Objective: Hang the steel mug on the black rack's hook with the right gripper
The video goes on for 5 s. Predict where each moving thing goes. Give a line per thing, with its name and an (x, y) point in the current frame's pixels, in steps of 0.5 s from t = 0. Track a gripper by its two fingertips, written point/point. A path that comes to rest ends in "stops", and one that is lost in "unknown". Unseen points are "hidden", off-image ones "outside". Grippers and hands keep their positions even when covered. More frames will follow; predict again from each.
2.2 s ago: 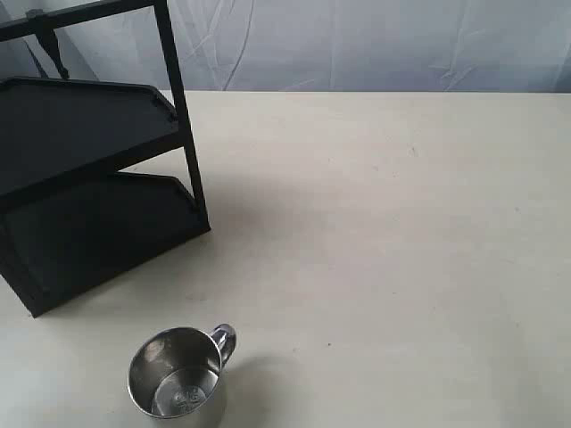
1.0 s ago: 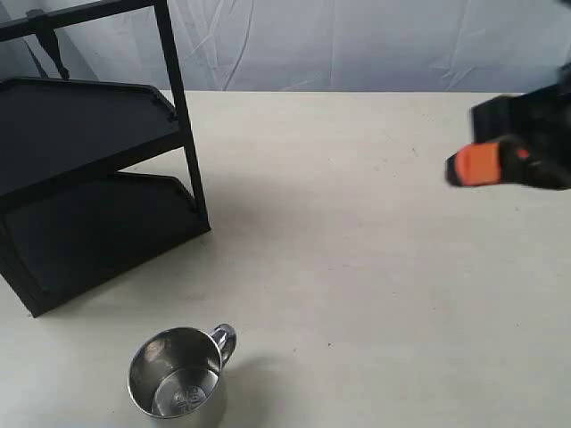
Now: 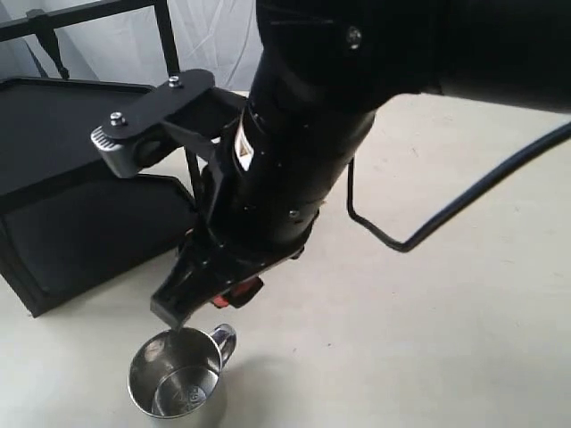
steel mug: (180, 376) (180, 376) (173, 370) (162, 358) (139, 328) (75, 226) (52, 178) (48, 127) (54, 112) (52, 132) (51, 125)
robot's right gripper: (207, 301)/(246, 251) (188, 346)/(254, 337) (176, 373)/(236, 378) (207, 379)/(215, 379) (176, 316)/(180, 314) (128, 205)/(131, 203) (78, 141)/(80, 139) (67, 112)/(69, 110) (101, 120)/(102, 119) (105, 132)/(106, 131) (101, 124)/(102, 123)

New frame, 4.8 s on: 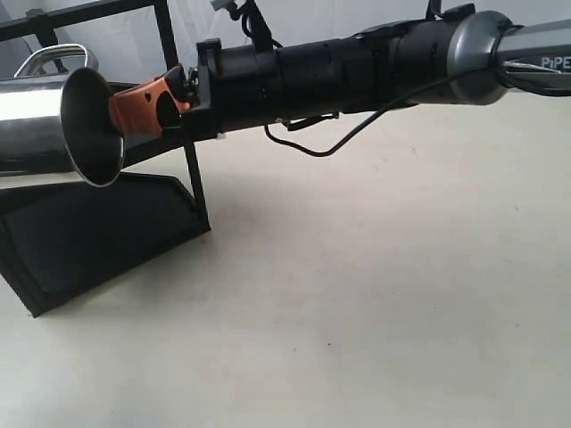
steel mug: (50, 123) (52, 128) (54, 126) (48, 108) (49, 126) (51, 132) stops
robot's right gripper: (100, 120)/(101, 119) (103, 124)/(104, 123) (107, 123)/(108, 122) (96, 105)/(97, 104) (100, 124)/(101, 123) (102, 129)/(103, 128) (103, 131)/(104, 130) (106, 141)/(107, 140) (108, 141)/(109, 140) (108, 136)/(109, 135) (108, 135)/(109, 134)

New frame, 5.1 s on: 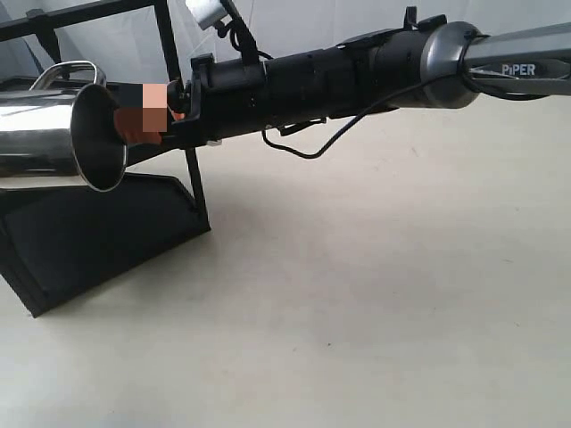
steel mug: (54, 135) (65, 144) (72, 143) (71, 142) (72, 141) (79, 140) (84, 138) (91, 136) (88, 136) (87, 136) (98, 133)
robot's right gripper: (109, 135)/(110, 134) (111, 147)/(120, 137) (111, 147)/(120, 137) (108, 150)/(121, 136) (107, 151)/(120, 138) (110, 155)/(127, 140) (113, 157)/(131, 141) (120, 154)/(137, 137) (124, 160)/(140, 144) (124, 161)/(140, 144) (148, 136)/(161, 121)

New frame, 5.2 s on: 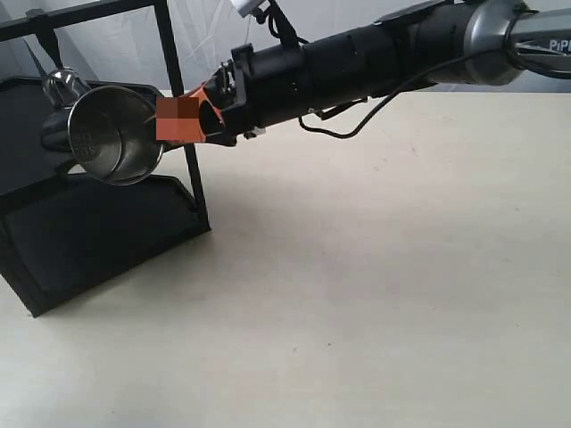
robot's right gripper: (151, 137)/(163, 122) (262, 88)/(262, 88) (430, 74)/(430, 74) (462, 140)/(462, 140) outside outside outside outside stops

